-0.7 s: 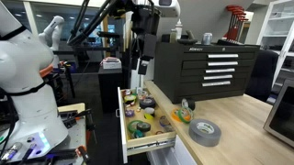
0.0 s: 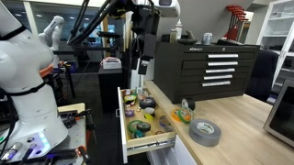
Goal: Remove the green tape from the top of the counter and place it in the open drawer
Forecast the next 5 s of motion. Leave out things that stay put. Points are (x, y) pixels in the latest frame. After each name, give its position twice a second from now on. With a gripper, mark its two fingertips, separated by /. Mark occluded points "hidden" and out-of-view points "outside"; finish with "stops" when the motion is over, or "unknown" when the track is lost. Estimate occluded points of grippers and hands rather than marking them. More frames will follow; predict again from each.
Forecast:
black robot gripper: (134, 69)/(142, 74) (141, 74)/(151, 80) (149, 80)/(160, 85) (153, 83)/(166, 88) (153, 85)/(167, 91) (154, 90)/(167, 97) (158, 95)/(171, 102) (167, 98)/(182, 105) (173, 102)/(189, 109) (175, 106)/(189, 112) (178, 108)/(186, 112)

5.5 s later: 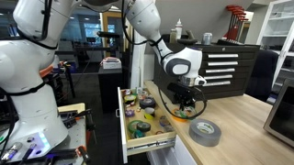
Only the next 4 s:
green tape roll: (188, 113) (188, 107) (176, 99) (156, 101) (146, 104) (142, 112) (140, 119) (136, 125) (136, 126)
black robot gripper: (181, 109)/(183, 110) (180, 102)/(182, 103) (170, 95)/(171, 96) (150, 96)/(152, 97) (140, 99)/(142, 101) (137, 106)/(140, 108) (135, 113)/(139, 115) (135, 113)/(144, 118) (138, 106)/(151, 112)

